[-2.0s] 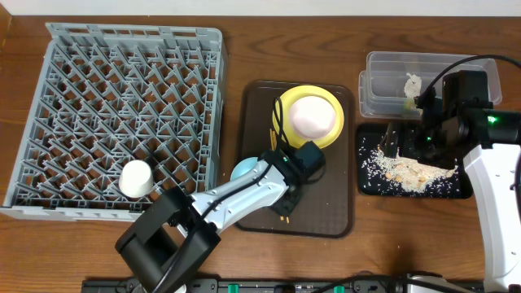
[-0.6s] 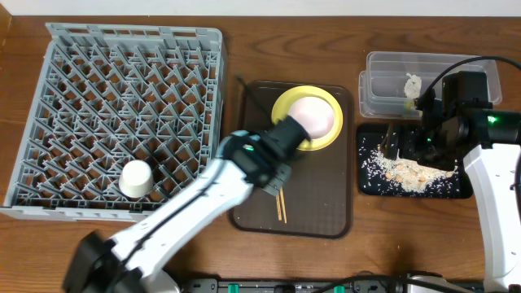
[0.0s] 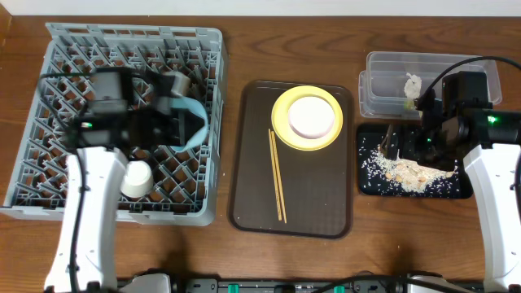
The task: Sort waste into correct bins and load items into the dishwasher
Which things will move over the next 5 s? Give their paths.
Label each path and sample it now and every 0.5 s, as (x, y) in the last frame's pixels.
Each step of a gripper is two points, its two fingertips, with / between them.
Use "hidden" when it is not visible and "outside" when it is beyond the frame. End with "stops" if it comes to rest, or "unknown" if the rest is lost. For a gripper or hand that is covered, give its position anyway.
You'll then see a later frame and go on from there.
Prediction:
light blue bowl: (186, 124) (169, 111) (147, 109) (144, 128) (142, 129) hidden (142, 129) stops
robot's left gripper: (201, 123)/(202, 123) (171, 103)/(171, 102) (148, 106)/(148, 105) (126, 136)/(130, 122) (110, 129)/(124, 112) (201, 103)/(237, 109) (269, 74)/(306, 89) (308, 110)/(336, 130) (308, 116)/(333, 135) (302, 119)/(322, 135) (295, 121)/(311, 135)
robot's right gripper: (383, 148)/(419, 156) (383, 148)/(419, 157) (383, 148)/(419, 157) (383, 148)/(419, 157) (384, 149)/(421, 157) (395, 149)/(437, 162) (426, 155)/(467, 178) stops

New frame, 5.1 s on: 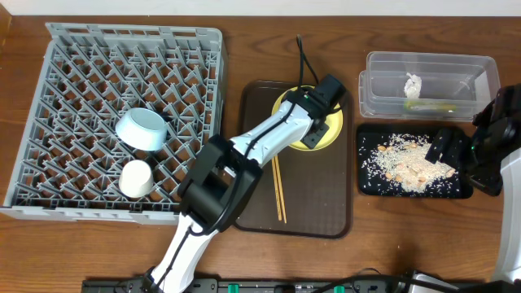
pale pink bowl: hidden (288, 113) (253, 97) (211, 76) (185, 69) (181, 78) (174, 84) (174, 96) stops
robot's left gripper: (296, 123)/(310, 135) (302, 129)/(304, 130) (301, 113)/(302, 114) (235, 69)/(236, 69) (191, 58)/(192, 58) (189, 66)/(189, 65) (168, 82)/(170, 77) (141, 100)/(150, 84) (120, 90)/(140, 73) (144, 141)/(182, 127) (161, 162)/(200, 147)

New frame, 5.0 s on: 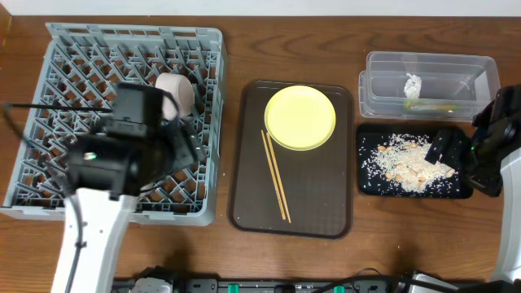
wooden chopstick: (274, 175) (274, 175) (273, 175) (269, 177) (259, 180) (258, 177) (234, 155) (208, 133) (200, 138) (199, 145) (199, 147)
robot's left gripper: (161, 162)/(200, 147) (229, 158)/(264, 151) (242, 172)/(275, 168) (240, 177)/(273, 173) (255, 178)/(265, 177) (259, 177)/(261, 177) (240, 143)/(242, 144) (199, 127)/(200, 127) (194, 128)/(202, 129) (233, 142)/(249, 141) (266, 165)/(283, 166)

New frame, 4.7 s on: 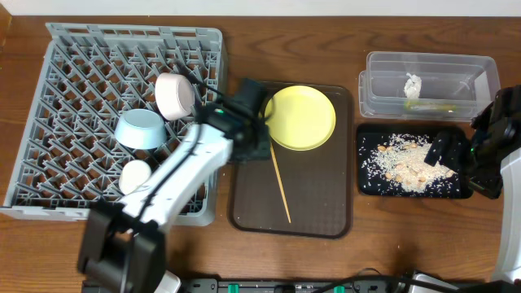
wooden chopstick: (278, 177) (278, 177) (270, 180) (249, 171) (204, 127) (203, 134) (202, 140) stops
yellow plate: (300, 118) (300, 118) (301, 117) (301, 117) (301, 117) (301, 117) (301, 117) (301, 117) (301, 117) (291, 115) (275, 114)
robot's left gripper: (248, 151)/(266, 150) (265, 173)/(281, 173) (269, 175)/(271, 175) (246, 162)/(247, 162) (200, 116)/(202, 116) (195, 123)/(199, 123) (204, 110)/(229, 113) (294, 106)/(318, 125) (300, 135)/(319, 152) (295, 144)/(304, 153) (289, 141)/(291, 144)

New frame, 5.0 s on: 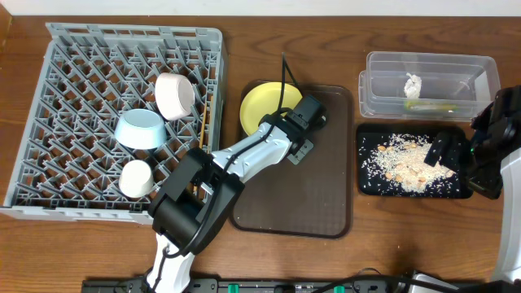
yellow plate: (275, 114) (264, 115) (249, 98) (234, 82) (220, 81) (211, 88) (209, 91) stops
robot's left gripper: (289, 141)/(291, 144) (283, 138)/(284, 139) (282, 126)/(283, 127) (265, 98)/(266, 99) (248, 84)/(250, 84) (210, 71)/(218, 71) (183, 81)/(201, 80) (150, 162)/(158, 160) (148, 162)/(155, 161) stops
robot's right gripper: (427, 160)/(468, 184) (427, 160)/(468, 184) (427, 160)/(468, 184) (427, 160)/(468, 184) (427, 160)/(468, 184) (427, 160)/(468, 184) (419, 153)/(447, 167) (365, 121)/(365, 121) (331, 132)/(331, 132) (339, 139)/(339, 139) (348, 142)/(348, 142)

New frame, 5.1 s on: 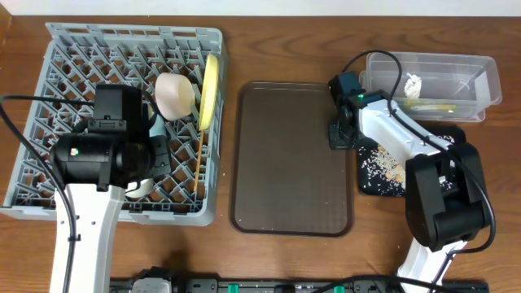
robot's left gripper: (149, 162)/(153, 161) (135, 155)/(168, 150) (158, 142)/(195, 137) (152, 156)/(195, 156) (141, 191)/(187, 195) (140, 197)/(186, 201) stops
robot's right gripper: (348, 142)/(348, 142) (340, 136)/(353, 135) (373, 104)/(412, 112) (386, 125)/(428, 136) (397, 172)/(442, 182) (395, 198)/(440, 209) (403, 181)/(450, 190) (403, 164)/(450, 168) (390, 165)/(434, 167) stops

